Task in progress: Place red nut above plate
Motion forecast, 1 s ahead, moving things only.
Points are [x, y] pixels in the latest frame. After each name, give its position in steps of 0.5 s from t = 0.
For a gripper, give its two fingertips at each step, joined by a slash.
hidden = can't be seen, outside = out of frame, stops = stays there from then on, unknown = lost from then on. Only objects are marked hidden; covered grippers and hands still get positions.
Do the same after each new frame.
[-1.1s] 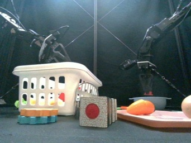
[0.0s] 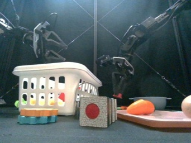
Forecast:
red nut: [118, 96] [119, 109] [119, 109]
right gripper: [115, 96]/[120, 96] [116, 100]/[122, 101] [118, 100]/[123, 102]

